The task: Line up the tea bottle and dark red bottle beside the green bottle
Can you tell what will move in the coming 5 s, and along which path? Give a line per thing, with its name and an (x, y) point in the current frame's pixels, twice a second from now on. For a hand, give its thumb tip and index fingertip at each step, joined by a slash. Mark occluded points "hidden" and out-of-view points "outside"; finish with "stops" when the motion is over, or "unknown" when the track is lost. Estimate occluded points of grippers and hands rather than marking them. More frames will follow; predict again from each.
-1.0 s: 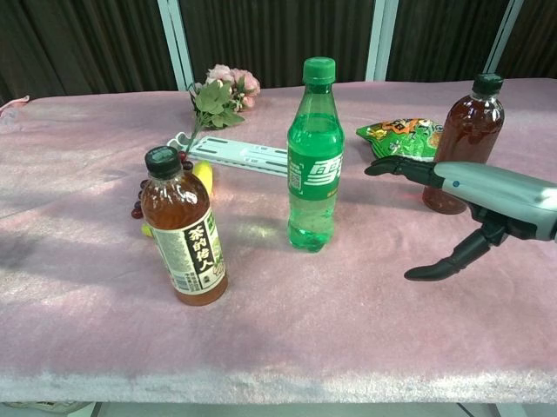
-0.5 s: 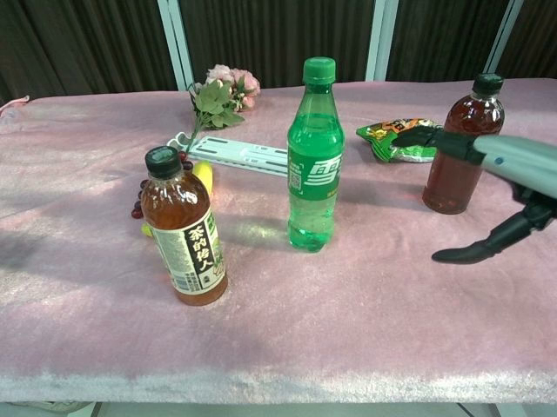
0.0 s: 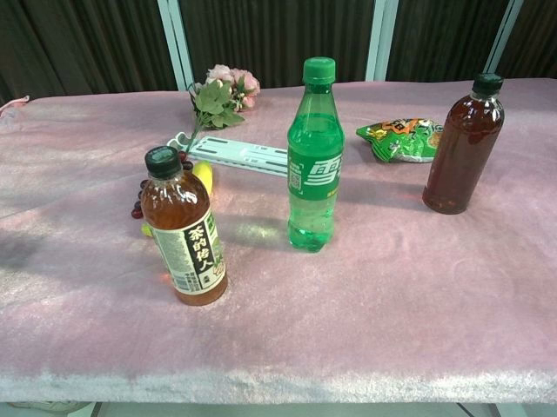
dark red bottle: (463, 149) (463, 149) (464, 151) (460, 149) (424, 135) (394, 160) (388, 171) (383, 178) (379, 182) stops
right robot hand: outside (514, 142)/(524, 87) (464, 160)/(468, 108) (443, 155)/(449, 116) (403, 142)/(413, 101) (373, 167)/(382, 127) (366, 178)/(375, 136) (366, 187)/(368, 131) (402, 192)/(390, 104) (453, 196)/(429, 90) outside

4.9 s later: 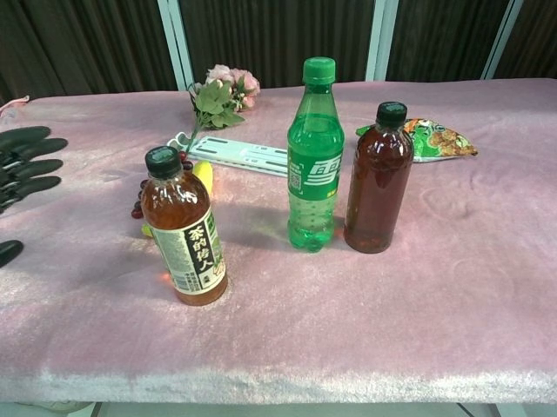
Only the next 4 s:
tea bottle with cream label: (184, 231) (184, 231) (193, 229) (194, 226) (213, 174) (247, 168) (257, 178) (259, 190) (253, 192)
left robot hand: (21, 245)/(49, 131) (130, 249)/(157, 151) (191, 255)/(192, 183) (203, 238)/(198, 180) (223, 190)/(216, 136) (258, 181)/(249, 131) (268, 188)/(260, 142) (271, 200)/(262, 153) (263, 212)/(254, 151)

